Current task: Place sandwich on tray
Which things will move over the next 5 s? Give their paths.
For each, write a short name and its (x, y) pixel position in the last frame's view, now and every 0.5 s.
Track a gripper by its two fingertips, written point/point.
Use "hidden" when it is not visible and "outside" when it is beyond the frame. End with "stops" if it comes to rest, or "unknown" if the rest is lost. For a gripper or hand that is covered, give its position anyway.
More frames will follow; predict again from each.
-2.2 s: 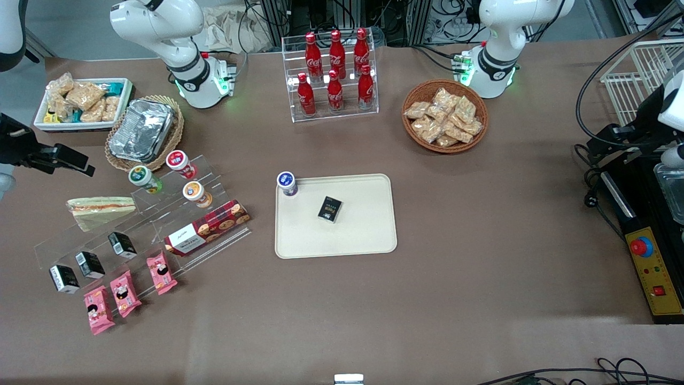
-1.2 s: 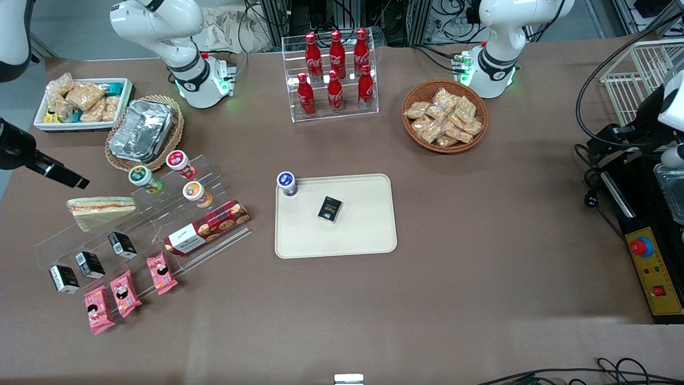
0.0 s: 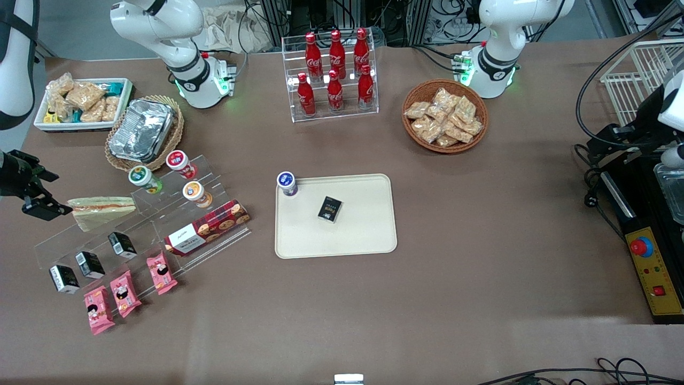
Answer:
wrapped triangular sandwich: (99, 211) (99, 211) (99, 211) (99, 211) (99, 211) (99, 211) (98, 212) (89, 213) (48, 216) (44, 214) (73, 211)
gripper: (57, 181)/(69, 211) (71, 186)/(82, 214) (87, 183)/(98, 209) (88, 186)/(99, 211) (88, 188)/(100, 212) (91, 194)/(102, 217) (98, 202)/(106, 219) (92, 211)/(95, 218) (48, 211)/(51, 217) (44, 210)/(48, 215) (72, 206)/(79, 208)

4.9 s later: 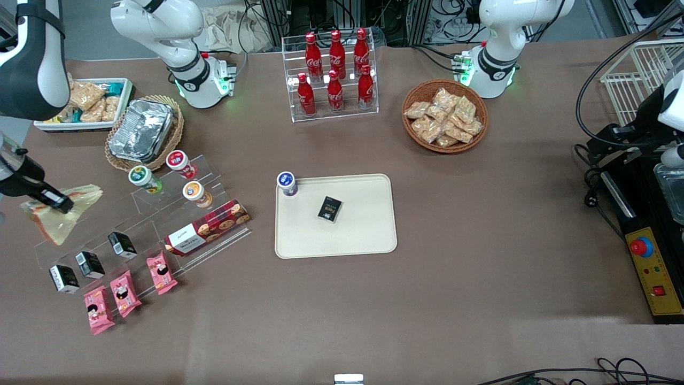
wrapped triangular sandwich: (62, 212) (106, 210) (130, 207) (196, 186) (251, 180) (281, 200) (299, 216) (315, 227) (328, 239) (331, 242) (332, 243)
gripper: (65, 207)/(71, 210) (106, 204)/(113, 206) (127, 202)/(135, 201) (191, 176)/(199, 173) (241, 172)/(246, 167) (271, 202)/(273, 196) (295, 221)/(295, 215) (317, 226)/(316, 220) (327, 244)/(326, 239) (331, 249)/(329, 244) (335, 257)/(330, 238)

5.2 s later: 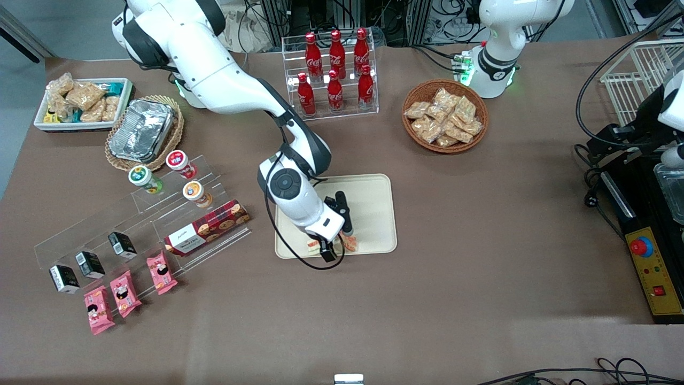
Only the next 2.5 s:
gripper: (333, 256)/(329, 231) (289, 244)/(297, 212) (200, 231)/(230, 206) (103, 190)/(141, 178) (99, 143)/(138, 138) (87, 178)/(126, 177)

